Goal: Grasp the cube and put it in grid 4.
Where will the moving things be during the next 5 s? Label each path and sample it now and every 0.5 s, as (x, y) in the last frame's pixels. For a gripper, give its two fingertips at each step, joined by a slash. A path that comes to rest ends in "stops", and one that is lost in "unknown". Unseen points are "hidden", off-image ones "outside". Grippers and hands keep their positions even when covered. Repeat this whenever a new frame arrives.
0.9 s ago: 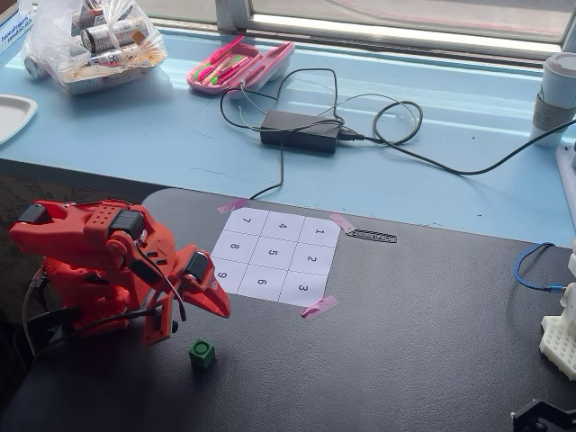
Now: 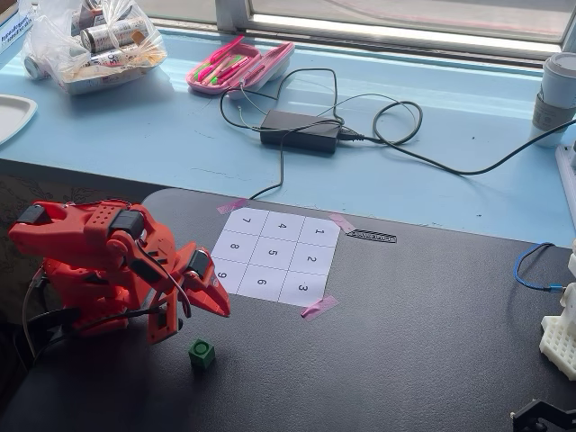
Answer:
green cube: (202, 354) (202, 354) (202, 354) (202, 354) (202, 354) (202, 354) (202, 354) (202, 354) (202, 354) (198, 351) (205, 341)
red robot gripper: (229, 313)/(227, 316) (229, 313)/(227, 316) (229, 313)/(227, 316) (234, 311)/(228, 316) (227, 324)/(211, 326) (225, 324)/(204, 322) (225, 336)/(195, 328) (213, 349)/(183, 337) (215, 359)/(185, 347) (209, 360)/(186, 351) (217, 351)/(195, 342)

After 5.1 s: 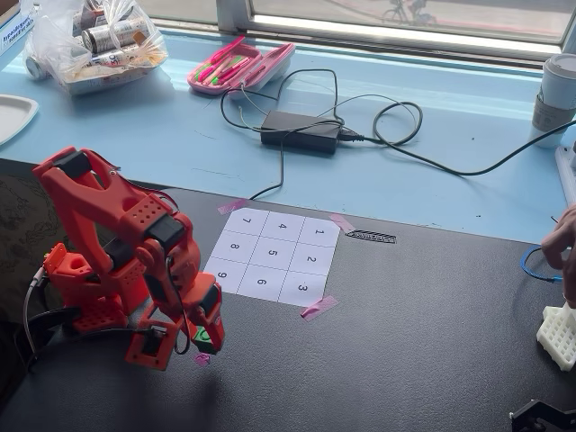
green cube: (206, 339) (251, 273) hidden hidden (279, 208) (279, 218) (277, 220) hidden hidden (277, 220) (277, 220)
white robot arm base: (561, 326) (570, 318) hidden hidden hidden hidden hidden hidden hidden hidden hidden
red robot gripper: (219, 349)/(196, 340) (265, 280)/(243, 277) (288, 227)/(270, 228) (293, 213)/(275, 219) (289, 209)/(272, 217) (291, 219)/(272, 227) (298, 217)/(273, 228) (309, 210)/(281, 230) (320, 204)/(289, 232) (273, 272)/(243, 287) (238, 311)/(216, 319)

